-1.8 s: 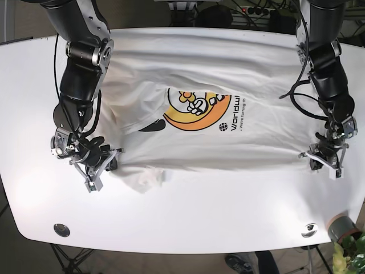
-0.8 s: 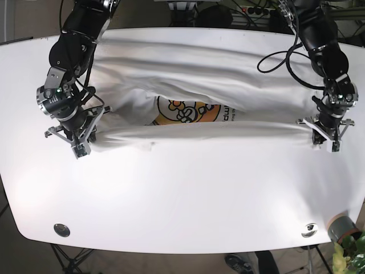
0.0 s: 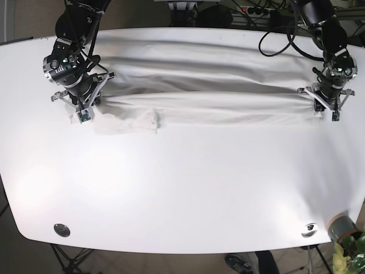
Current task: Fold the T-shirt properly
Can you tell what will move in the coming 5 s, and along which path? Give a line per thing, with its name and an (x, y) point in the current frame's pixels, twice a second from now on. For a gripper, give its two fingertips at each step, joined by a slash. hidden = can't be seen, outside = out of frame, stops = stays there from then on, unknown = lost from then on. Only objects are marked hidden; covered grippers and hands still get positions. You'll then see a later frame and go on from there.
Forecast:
robot's left gripper: (320, 111)/(319, 111) (313, 112)/(312, 112) (320, 113)/(319, 113) (331, 115)/(321, 115) (333, 121)/(323, 121) (321, 114)/(311, 113) (320, 113)/(311, 113) (323, 113)/(313, 113) (324, 114)/(314, 113) (327, 132)/(316, 131) (317, 106)/(307, 105)
robot's right gripper: (96, 101)/(94, 102) (112, 109)/(81, 116) (110, 133)/(81, 138) (122, 137)/(99, 135) (119, 135)/(106, 134) (108, 139)/(106, 139) (98, 117)/(97, 117) (94, 90)/(92, 90) (88, 90)/(79, 88) (109, 100)/(84, 101) (131, 81)/(113, 86)

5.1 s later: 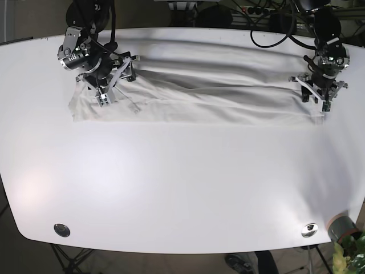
white printed T-shirt: (198, 82) (196, 103) (193, 116) (193, 116) (193, 116) (193, 116) (193, 116) (193, 117) (191, 118) (185, 120) (173, 120)
robot's left gripper: (316, 102)/(306, 101) (314, 117)/(305, 117) (323, 124)/(304, 125) (335, 124)/(319, 131) (323, 111)/(308, 118) (314, 115)/(299, 120) (304, 117)/(294, 120) (307, 119)/(297, 123) (304, 127)/(303, 128) (301, 141)/(299, 141) (241, 140)/(239, 139)
robot's right gripper: (133, 79)/(115, 84) (129, 105)/(113, 109) (119, 120)/(102, 124) (121, 120)/(104, 123) (121, 120)/(105, 123) (121, 120)/(105, 123) (123, 120)/(107, 123) stops

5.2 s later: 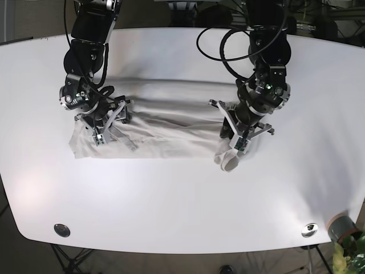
white printed T-shirt: (167, 120) (165, 120) (165, 120) (165, 120) (164, 119) (159, 119) (158, 119) (159, 119) (160, 119) (161, 119) (157, 117)
robot's left gripper: (227, 140)/(225, 139) (218, 141)/(208, 136) (205, 152)/(187, 139) (252, 140)/(234, 130) (230, 116)/(219, 107) (231, 134)/(219, 124) (263, 139)/(240, 130) (264, 134)/(241, 126) (261, 129)/(240, 121) (258, 129)/(237, 121) (250, 128)/(230, 120)
robot's right gripper: (125, 120)/(109, 123) (125, 120)/(109, 123) (125, 120)/(109, 123) (128, 125)/(112, 127) (122, 138)/(104, 141) (89, 143)/(74, 140) (73, 136)/(60, 125) (89, 134)/(77, 124) (99, 129)/(84, 121) (94, 124)/(89, 122) (89, 120)/(87, 119)

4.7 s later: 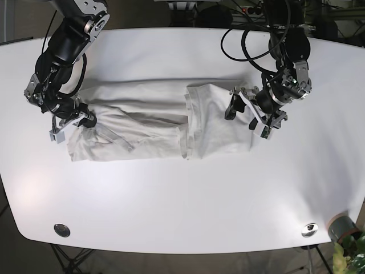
white printed T-shirt: (161, 119) (154, 115) (165, 118) (177, 119) (189, 120) (189, 120) (189, 120) (198, 120) (206, 120) stops
robot's left gripper: (251, 131)/(230, 122) (246, 130)/(226, 122) (232, 130)/(220, 124) (227, 129)/(217, 124) (228, 129)/(217, 124) (228, 128)/(217, 123) (229, 128)/(218, 123) (257, 142)/(246, 139) (287, 136)/(275, 134) (307, 131)/(295, 128) (312, 129)/(300, 127)
robot's right gripper: (92, 124)/(91, 123) (85, 120)/(83, 119) (116, 127)/(113, 128) (174, 129)/(171, 131) (200, 128)/(198, 130) (206, 133)/(200, 137) (232, 118)/(206, 141) (213, 111)/(185, 132) (228, 88)/(203, 111) (251, 98)/(233, 116) (257, 114)/(248, 121)

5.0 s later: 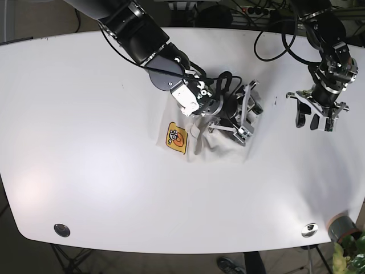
robot's left gripper: (312, 129)/(300, 127) (302, 133)/(290, 129) (278, 139)/(265, 133) (258, 130)/(246, 124) (257, 119)/(246, 114) (258, 117)/(247, 112) (259, 117)/(247, 112) (279, 138)/(267, 134) (304, 145)/(292, 142) (287, 140)/(275, 135) (287, 141)/(275, 136)
robot's right gripper: (257, 114)/(248, 121) (272, 121)/(245, 142) (234, 126)/(204, 144) (222, 126)/(199, 139) (214, 142)/(211, 144) (231, 171)/(228, 173) (225, 188)/(221, 190) (250, 186)/(220, 195) (220, 162)/(204, 168) (220, 168)/(213, 169) (221, 161)/(214, 163)

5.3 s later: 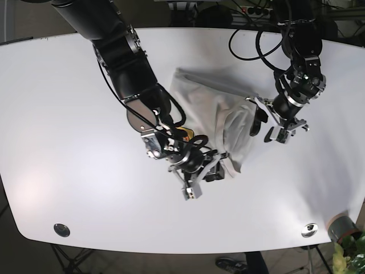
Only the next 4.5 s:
white printed T-shirt: (209, 120) (210, 121) (210, 122) (207, 122) (203, 123) (202, 123) (201, 127) (204, 132) (205, 135) (205, 135)
robot's left gripper: (267, 141)/(255, 135) (238, 125)/(227, 117) (255, 123)/(244, 118) (283, 127)/(272, 122) (267, 131)/(256, 125) (251, 105)/(240, 99) (252, 132)/(245, 129) (251, 162)/(244, 160) (249, 177)/(240, 174) (257, 175)/(247, 170)
robot's right gripper: (221, 173)/(214, 174) (194, 150)/(187, 152) (181, 134)/(175, 135) (174, 135)/(167, 137) (172, 153)/(165, 155) (153, 153)/(147, 154) (155, 146)/(149, 147) (163, 122)/(156, 124) (173, 111)/(166, 113) (160, 127)/(153, 128)

